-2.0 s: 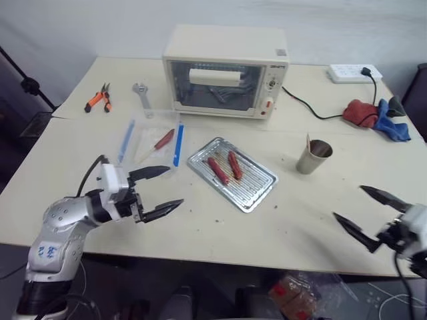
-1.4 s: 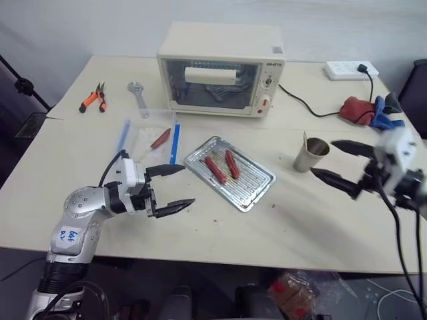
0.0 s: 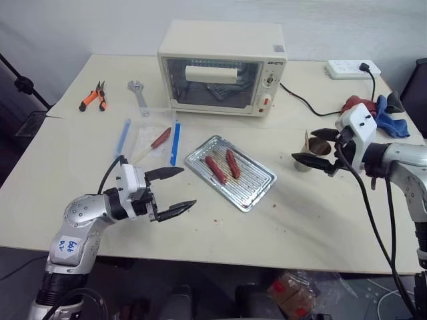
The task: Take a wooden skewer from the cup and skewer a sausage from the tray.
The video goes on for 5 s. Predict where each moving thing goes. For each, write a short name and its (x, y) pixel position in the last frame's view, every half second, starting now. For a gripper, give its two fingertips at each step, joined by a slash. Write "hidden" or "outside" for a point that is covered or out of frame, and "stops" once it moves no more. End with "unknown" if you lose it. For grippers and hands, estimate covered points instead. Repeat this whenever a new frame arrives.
wooden skewer: (306, 149) (306, 149) (306, 149) (306, 149) (306, 149) (306, 149) (306, 161) (325, 142) (270, 112) (256, 114) (249, 118)
metal cup: (312, 155) (312, 155) (312, 155) (312, 155) (312, 155) (312, 155) (313, 168) (326, 169) stops
wooden skewer: (306, 150) (306, 150) (306, 150) (306, 150) (306, 150) (306, 150) (309, 162) (333, 161) (336, 162) hidden (334, 161)
left gripper: (184, 169)/(196, 201) (184, 169)/(197, 201) (184, 169)/(197, 200) (184, 168)/(197, 200) (184, 167)/(197, 199) (185, 166)/(198, 198) (186, 165)/(199, 197) (189, 165)/(202, 197) (215, 138)/(234, 172) (233, 122)/(252, 147) (246, 108)/(262, 123)
right gripper: (310, 133)/(292, 155) (307, 140)/(289, 161) (309, 139)/(291, 159) (307, 138)/(288, 159) (299, 140)/(284, 159) (300, 140)/(290, 155) (298, 143)/(296, 147) (321, 117)/(320, 121) (278, 85)/(276, 87) (269, 83)/(266, 85) (265, 87)/(262, 89)

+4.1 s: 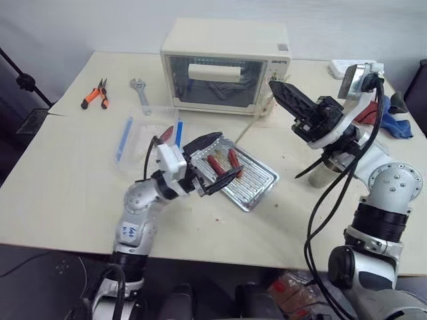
wooden skewer: (262, 111) (254, 115) (249, 118) (249, 121) (200, 157) (156, 186) (138, 190) (135, 185) (138, 183) (141, 185) (154, 196)
red sausage: (218, 169) (217, 169) (217, 169) (217, 169) (217, 169) (216, 169) (212, 169) (209, 170) (206, 170) (206, 173) (223, 183)
metal cup: (329, 170) (328, 170) (327, 169) (327, 169) (327, 169) (327, 169) hidden (319, 167) (315, 165) (315, 165) hidden
wooden skewer: hidden hidden (334, 161) (334, 161) (334, 161) (332, 161) (327, 161) (323, 160) stops
left gripper: (222, 133)/(244, 166) (235, 119)/(254, 142) (247, 109)/(261, 122) (255, 117)/(259, 120) (203, 155)/(207, 159) (158, 187)/(162, 191) (143, 189)/(147, 193) (140, 184)/(144, 187) (145, 181)/(149, 184) (148, 183)/(151, 186) (159, 194)/(163, 199)
right gripper: (272, 81)/(269, 83) (268, 84)/(265, 86) (265, 87)/(262, 89) (270, 89)/(266, 91) (283, 152)/(278, 170) (289, 195)/(281, 226) (258, 166)/(247, 192) (216, 158)/(204, 172) (201, 159)/(195, 168) (201, 163)/(197, 170) (212, 178)/(210, 188)

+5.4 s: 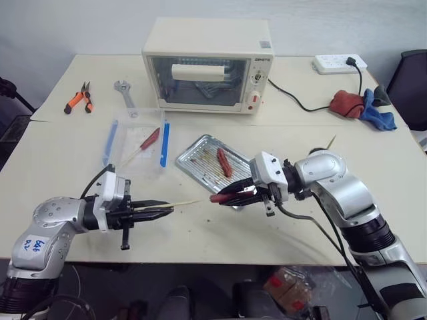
wooden skewer: (167, 205) (179, 203) (180, 203) (180, 203) (180, 203) (181, 204) (183, 206) (182, 207) (182, 207) (186, 207) (189, 206)
left gripper: (170, 203)/(174, 209) (180, 201)/(183, 208) (181, 200)/(185, 208) (181, 200)/(184, 208) (181, 201)/(184, 208) (181, 202)/(185, 209) (183, 204)/(186, 211) (182, 205)/(186, 211) (182, 205)/(186, 211) (185, 205)/(189, 212) (188, 204)/(192, 211)

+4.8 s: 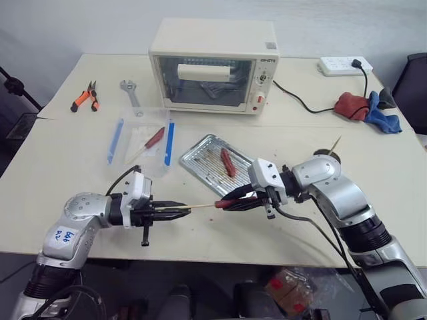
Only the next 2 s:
wooden skewer: (189, 207) (190, 206) (192, 205) (166, 171) (138, 125)
red sausage: (236, 202) (229, 201) (222, 200) (185, 160) (143, 109)
wooden skewer: (325, 159) (326, 159) (327, 159) (331, 161) (333, 162)
left gripper: (187, 205)/(191, 211) (188, 204)/(192, 210) (189, 203)/(193, 209) (165, 173)/(169, 176) (137, 132)/(141, 131)
right gripper: (221, 199)/(223, 209) (222, 189)/(226, 210) (223, 179)/(229, 211) (256, 161)/(252, 198) (289, 147)/(270, 180)

